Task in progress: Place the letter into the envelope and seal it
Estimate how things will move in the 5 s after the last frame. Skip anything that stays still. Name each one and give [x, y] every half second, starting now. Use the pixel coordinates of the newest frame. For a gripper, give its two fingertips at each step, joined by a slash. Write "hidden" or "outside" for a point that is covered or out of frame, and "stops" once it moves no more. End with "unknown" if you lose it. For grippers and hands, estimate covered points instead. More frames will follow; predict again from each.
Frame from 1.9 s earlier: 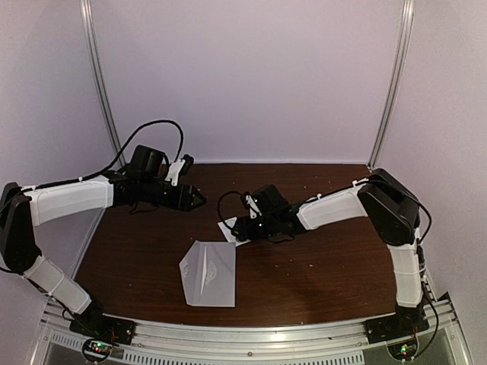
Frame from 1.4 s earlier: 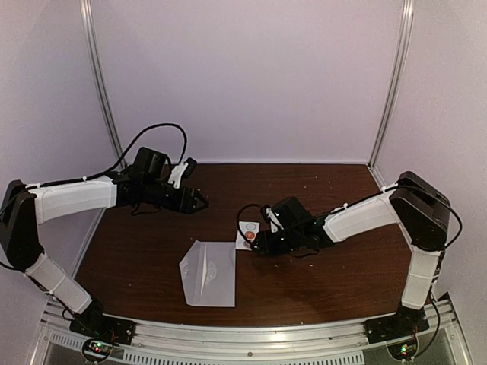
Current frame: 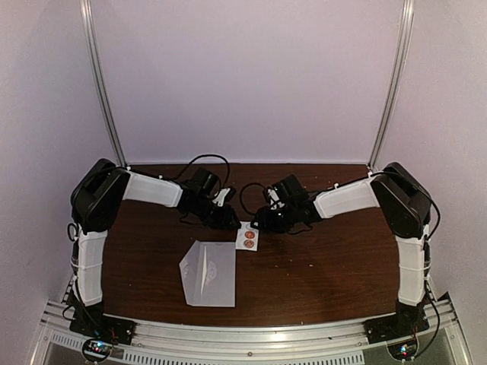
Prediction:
white sticker sheet: [247, 236] [247, 235] [247, 234] [251, 234] [256, 199] [260, 184] [262, 186] [259, 190] [259, 192] [259, 194] [258, 196]
round red seal sticker: [250, 235] [248, 233] [248, 232] [253, 231] [261, 197] [266, 183] [268, 184] [265, 189] [264, 192] [263, 194] [263, 196]
robot's left gripper: [235, 228]/[240, 227] [239, 228]/[242, 228] [239, 228]/[242, 228] [237, 227]/[241, 227] [227, 189]/[239, 188] [252, 198]/[257, 197] [244, 187]/[247, 186] [246, 186]/[251, 184] [253, 190]/[253, 190] [252, 193]/[252, 193] [252, 194]/[252, 194]
robot's right gripper: [252, 225]/[263, 227] [244, 222]/[253, 226] [246, 225]/[251, 227] [251, 226]/[251, 226] [258, 189]/[258, 189] [265, 170]/[265, 170] [265, 174]/[265, 174] [259, 178]/[259, 178] [257, 179]/[260, 179] [272, 181]/[279, 181] [273, 194]/[277, 193]

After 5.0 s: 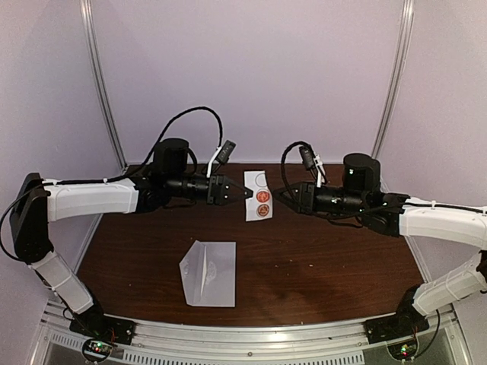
white sticker sheet: [258, 196] [258, 197] [258, 197] [258, 197] [251, 202] [216, 211] [161, 217] [164, 240] [164, 240] hidden hidden
round red seal sticker: [263, 196] [263, 198] [263, 198] [263, 198] [255, 200] [256, 198] [261, 205] [266, 205] [267, 211] [266, 217] [265, 222]
robot's left gripper: [252, 194]/[252, 194] [252, 195]/[252, 195] [252, 195]/[252, 195] [252, 195]/[252, 195] [250, 199]/[250, 199] [213, 208]/[213, 208] [159, 215]/[159, 215] [138, 228]/[153, 217] [157, 256]/[166, 250] [174, 272]/[180, 270] [190, 263]/[192, 262]
robot's right gripper: [273, 194]/[276, 193] [268, 197]/[270, 197] [265, 197]/[267, 196] [266, 197]/[266, 197] [258, 199]/[258, 199] [260, 196]/[260, 196] [265, 204]/[265, 204] [271, 203]/[271, 203] [272, 209]/[272, 209] [271, 218]/[271, 218] [270, 221]/[270, 221]

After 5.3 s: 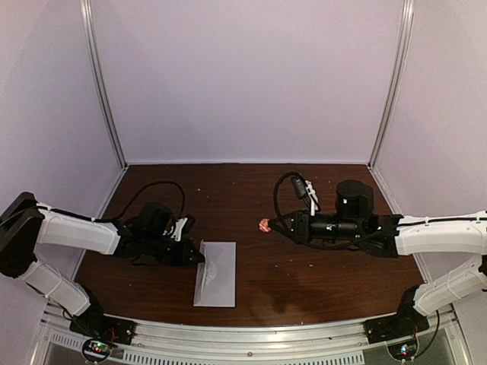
round red seal sticker: [265, 225] [251, 240] [238, 256] [224, 271] [218, 271] stops
robot's left gripper: [202, 259]/[204, 259] [209, 263]/[209, 263] [209, 265]/[209, 265] [209, 265]/[209, 265] [209, 265]/[209, 265] [209, 265]/[209, 265] [209, 265]/[209, 265] [209, 265]/[209, 265] [208, 265]/[209, 265] [205, 267]/[207, 268] [211, 265]/[212, 265]
robot's right gripper: [268, 224]/[268, 224] [258, 241]/[258, 241] [239, 258]/[239, 258] [225, 269]/[225, 269] [218, 268]/[218, 268] stops

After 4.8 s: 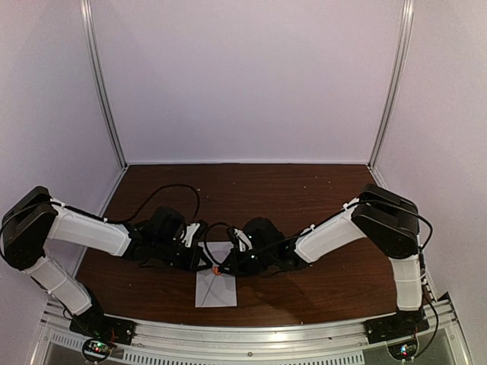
robot's right gripper: [220, 269]/[220, 269] [220, 269]/[220, 269] [220, 269]/[220, 269] [219, 267]/[222, 268] [223, 252]/[227, 252] [220, 258]/[220, 258] [218, 266]/[218, 266] [217, 270]/[217, 270] [216, 274]/[216, 274] [225, 270]/[225, 270] [214, 261]/[214, 261]

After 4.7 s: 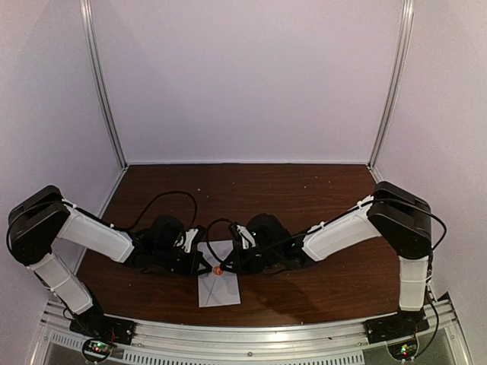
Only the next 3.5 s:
robot's left gripper: [211, 269]/[211, 269] [211, 269]/[211, 269] [210, 269]/[210, 269] [210, 269]/[210, 269] [208, 265]/[209, 265] [192, 215]/[211, 218] [115, 195]/[135, 188] [96, 207]/[119, 203]
robot's right gripper: [222, 267]/[222, 267] [215, 267]/[215, 267] [218, 268]/[218, 268] [223, 267]/[223, 267] [229, 272]/[229, 272] [240, 219]/[263, 219] [335, 191]/[360, 196] [377, 192]/[401, 200]

